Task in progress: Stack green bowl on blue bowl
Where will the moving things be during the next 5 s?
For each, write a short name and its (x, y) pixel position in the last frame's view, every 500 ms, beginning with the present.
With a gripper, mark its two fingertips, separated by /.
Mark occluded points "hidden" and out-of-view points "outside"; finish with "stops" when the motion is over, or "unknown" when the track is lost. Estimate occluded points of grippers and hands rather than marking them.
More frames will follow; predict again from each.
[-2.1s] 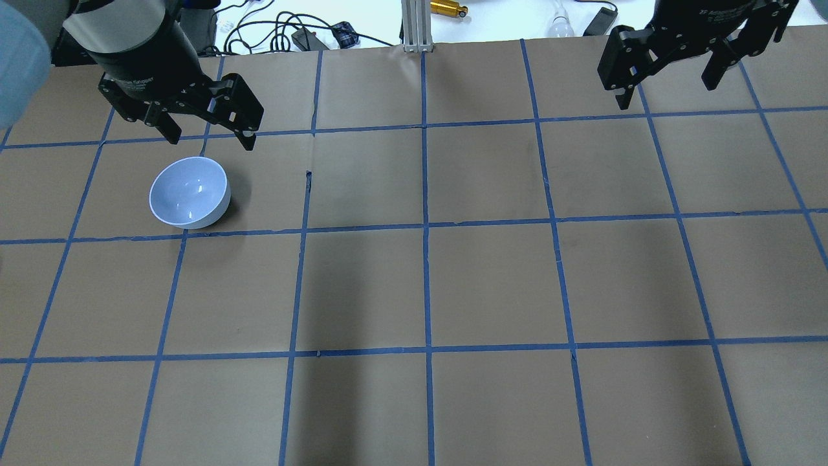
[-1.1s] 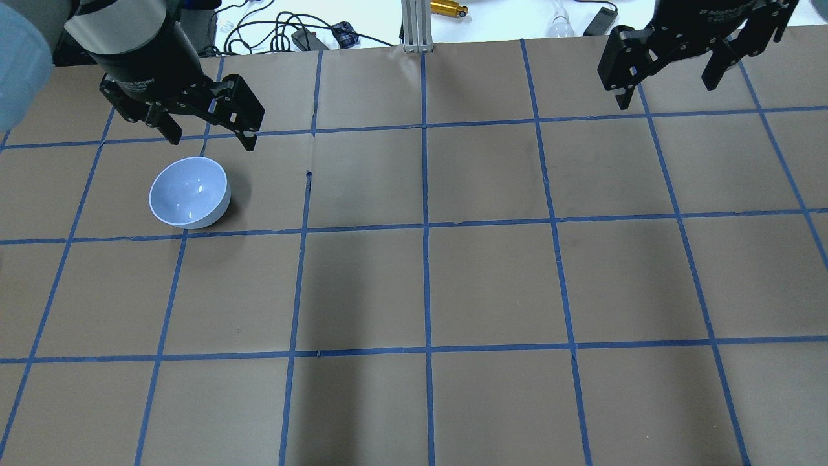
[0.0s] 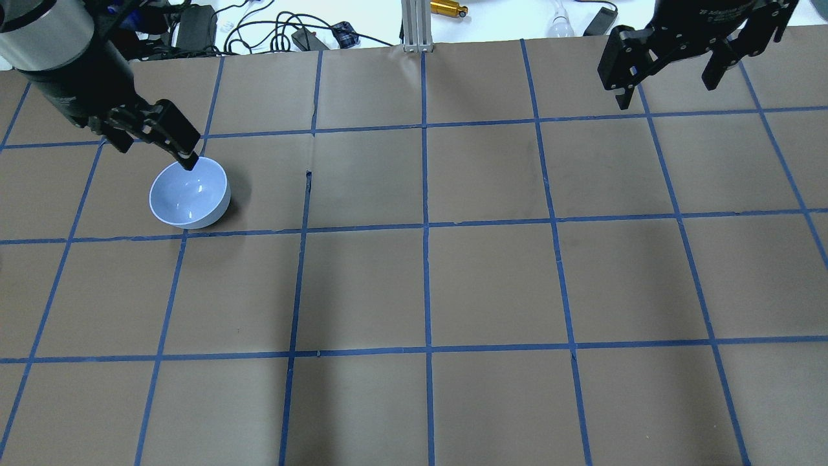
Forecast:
robot's left gripper: (130, 148)/(190, 164) (52, 183)/(98, 202) outside/(14, 256) outside outside outside outside outside outside outside outside

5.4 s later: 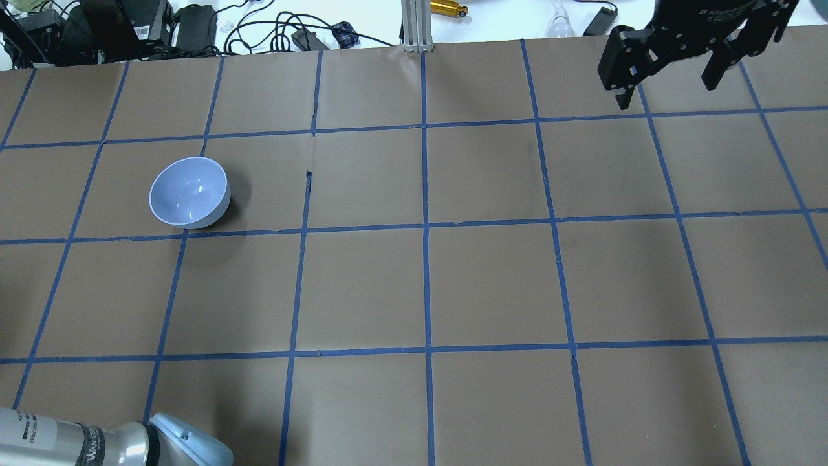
green bowl: hidden hidden hidden hidden (4, 180) (72, 152) (141, 146) (174, 159) (181, 171) (187, 189) (185, 189)
robot's left gripper: outside outside outside outside outside (36, 180)/(35, 183) (141, 191)/(140, 194) (160, 198)/(160, 201) (166, 205)/(165, 208) (167, 206)/(165, 211) (165, 188)/(160, 220)

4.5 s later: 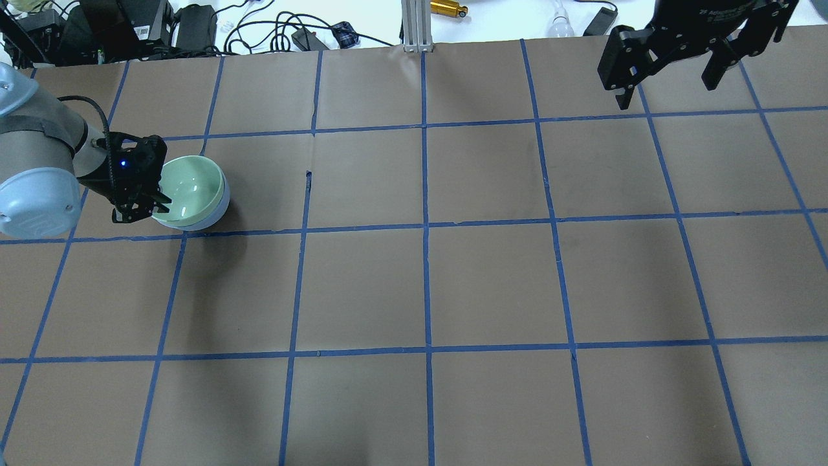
robot's left gripper: (167, 206)/(165, 211) (165, 186)/(159, 221) (178, 172)/(179, 212) (191, 156)/(206, 194) (202, 150)/(236, 183) (190, 155)/(243, 172) (187, 162)/(250, 171) (183, 171)/(249, 174) stops

